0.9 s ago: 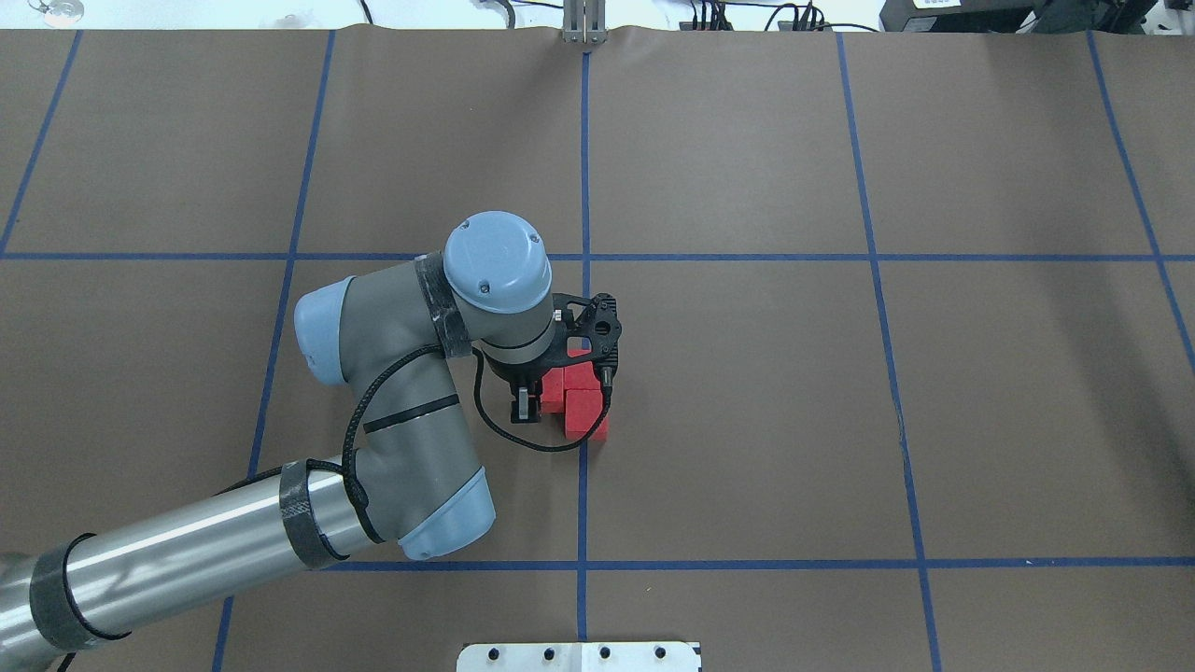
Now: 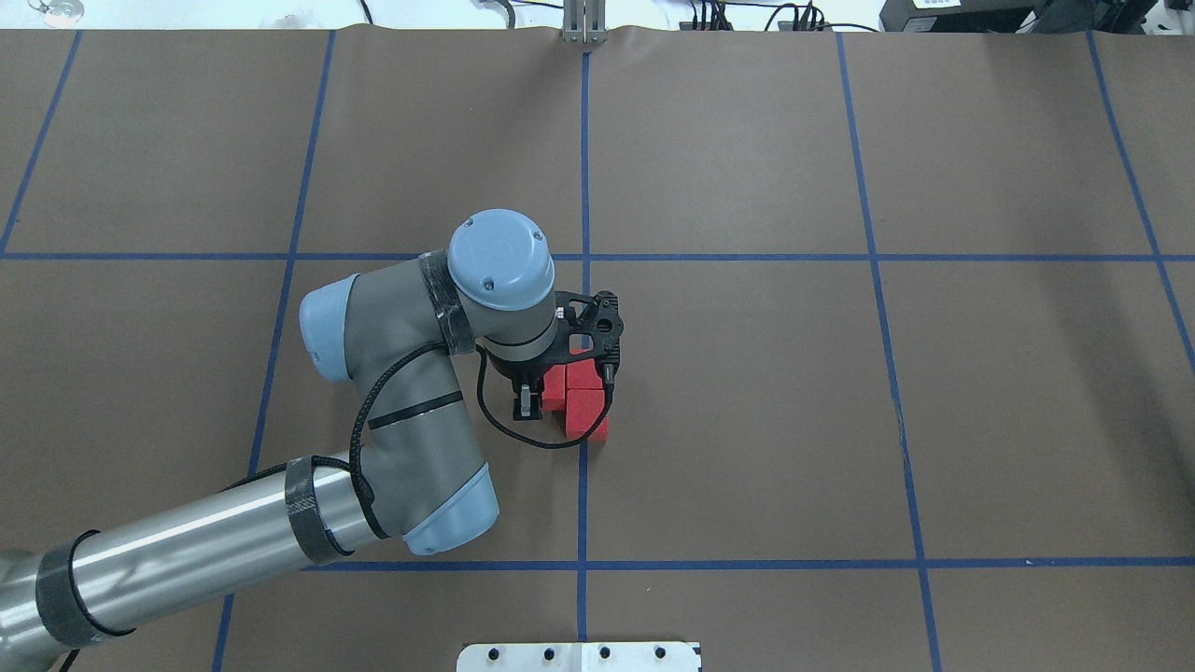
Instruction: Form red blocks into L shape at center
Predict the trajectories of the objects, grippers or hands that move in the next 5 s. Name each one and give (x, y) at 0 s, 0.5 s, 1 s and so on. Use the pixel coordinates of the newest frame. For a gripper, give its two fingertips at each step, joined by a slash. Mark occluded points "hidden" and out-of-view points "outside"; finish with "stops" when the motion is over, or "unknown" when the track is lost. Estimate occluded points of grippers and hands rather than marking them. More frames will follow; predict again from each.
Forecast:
robot's left gripper: (536, 365)/(535, 405) (534, 363)/(534, 402) (533, 359)/(532, 399) (533, 358)/(533, 397) (536, 357)/(536, 396) (536, 357)/(536, 396) (537, 356)/(538, 396) (541, 355)/(542, 394) (540, 340)/(544, 405) (548, 325)/(551, 393) (458, 227)/(474, 293)

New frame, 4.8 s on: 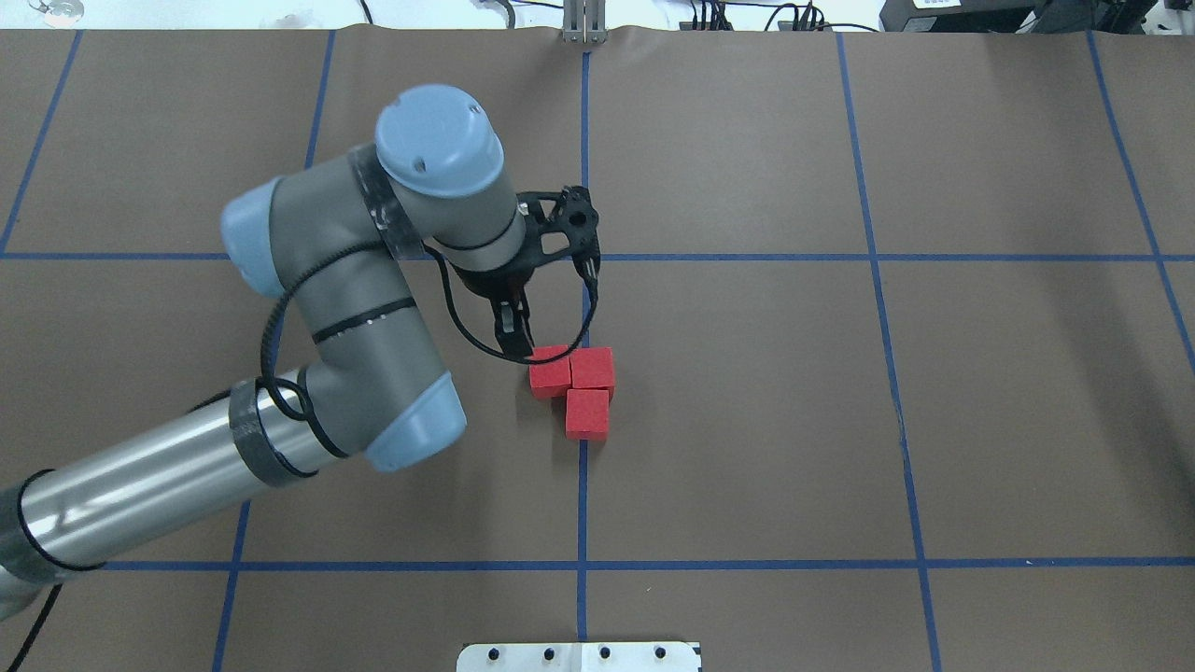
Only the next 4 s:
robot's left gripper: (516, 276)/(525, 345) (306, 151)/(339, 207) (30, 140)/(89, 171) outside outside stops

